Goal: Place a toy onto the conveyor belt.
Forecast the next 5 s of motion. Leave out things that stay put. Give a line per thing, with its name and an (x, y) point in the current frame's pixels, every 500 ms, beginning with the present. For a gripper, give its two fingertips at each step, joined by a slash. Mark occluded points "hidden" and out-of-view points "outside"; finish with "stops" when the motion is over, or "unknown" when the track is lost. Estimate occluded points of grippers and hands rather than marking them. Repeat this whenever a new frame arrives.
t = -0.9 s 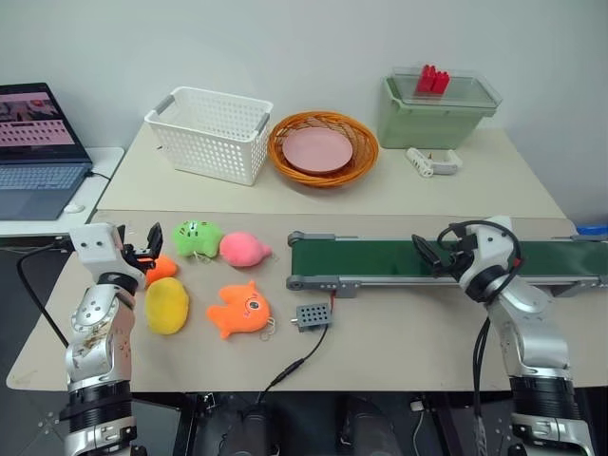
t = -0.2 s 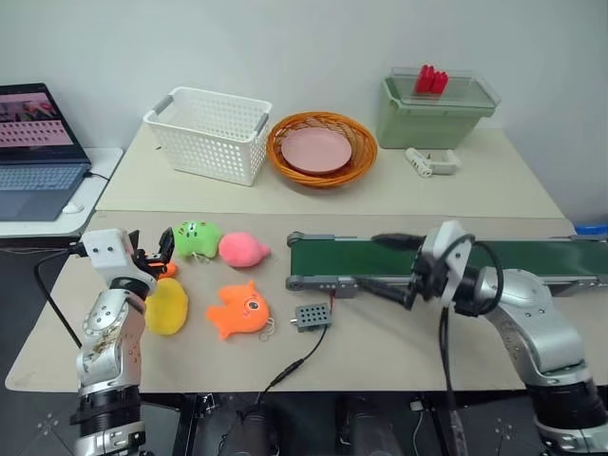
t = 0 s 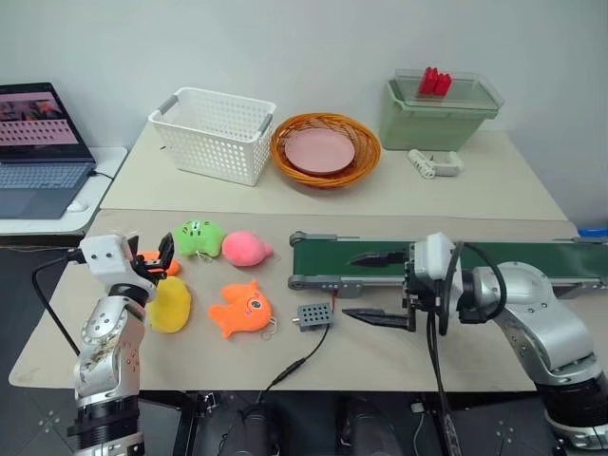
orange carrot plush toy: (152, 267) (152, 267) (152, 267) (156, 260) (156, 259) (135, 241) (236, 171) (313, 210) (335, 245) (339, 249) (351, 255)
yellow mango plush toy: (170, 304) (170, 304) (170, 304) (179, 299) (181, 297) (181, 297) (181, 297) (181, 297) hidden hidden hidden
left gripper: (169, 234)/(136, 237) (123, 278)/(118, 284) (130, 274)/(126, 278) (153, 254)/(149, 267) (158, 258)/(154, 265) (137, 244)/(134, 250) (239, 178)/(231, 180) (309, 218)/(305, 211) (330, 251)/(328, 238) (333, 260)/(332, 237) (329, 263)/(332, 234)
right gripper: (342, 311)/(348, 261) (329, 317)/(335, 271) (328, 305)/(339, 262) (329, 297)/(343, 255) (331, 294)/(346, 252) (333, 294)/(348, 252) (351, 279)/(366, 238) (394, 269)/(417, 236) (408, 266)/(438, 237) (406, 265)/(437, 236) (401, 264)/(433, 235)

